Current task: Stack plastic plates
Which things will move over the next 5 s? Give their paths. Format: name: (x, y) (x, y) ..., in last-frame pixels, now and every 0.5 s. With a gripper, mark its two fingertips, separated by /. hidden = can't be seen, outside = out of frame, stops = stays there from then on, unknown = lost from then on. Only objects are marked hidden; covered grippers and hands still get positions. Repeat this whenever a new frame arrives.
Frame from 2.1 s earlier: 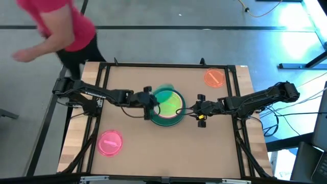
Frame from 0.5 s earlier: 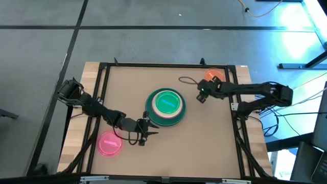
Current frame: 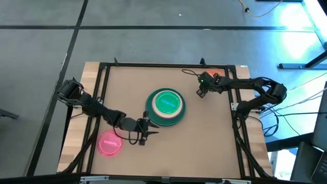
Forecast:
translucent orange plate: (214, 78) (214, 78) (201, 81) (188, 86) (175, 96) (168, 102) stops
translucent pink plate: (110, 143) (110, 143) (110, 143) (110, 143) (110, 143) (110, 143) (110, 143) (110, 143) (112, 144) (115, 144) (131, 136)
robot's left gripper: (159, 128)/(159, 132) (159, 128)/(159, 132) (159, 127)/(159, 131) (159, 127)/(159, 131) (159, 127)/(159, 131) (159, 126)/(159, 130) (138, 126)/(138, 130) (117, 127)/(117, 130) (113, 129)/(113, 132) (115, 132)/(115, 133) (125, 129)/(125, 129)
robot's right gripper: (203, 87)/(206, 84) (206, 84)/(207, 83) (199, 85)/(199, 85) (185, 94)/(185, 94) (175, 108)/(175, 108) (173, 111)/(173, 109) (173, 114)/(173, 108) (174, 115)/(174, 108) (174, 115)/(174, 108) (174, 115)/(174, 108) (177, 112)/(177, 105)

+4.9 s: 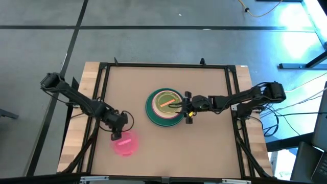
translucent pink plate: (125, 142) (156, 112) (164, 105) (166, 104) stops
robot's left gripper: (121, 131)/(121, 131) (145, 105)/(145, 106) (156, 94)/(156, 94) (159, 94)/(160, 94) (159, 93)/(161, 96) (162, 117)/(161, 120) (150, 108)/(150, 109) (139, 103)/(139, 104) (138, 103)/(138, 104) stops
robot's right gripper: (175, 112)/(175, 105) (185, 110)/(186, 104) (187, 109)/(187, 102) (187, 108)/(187, 102) (187, 108)/(187, 102) (186, 108)/(187, 102) (186, 108)/(186, 101) (192, 102)/(192, 96) (202, 98)/(202, 98) (204, 100)/(204, 100) (204, 100)/(204, 100)

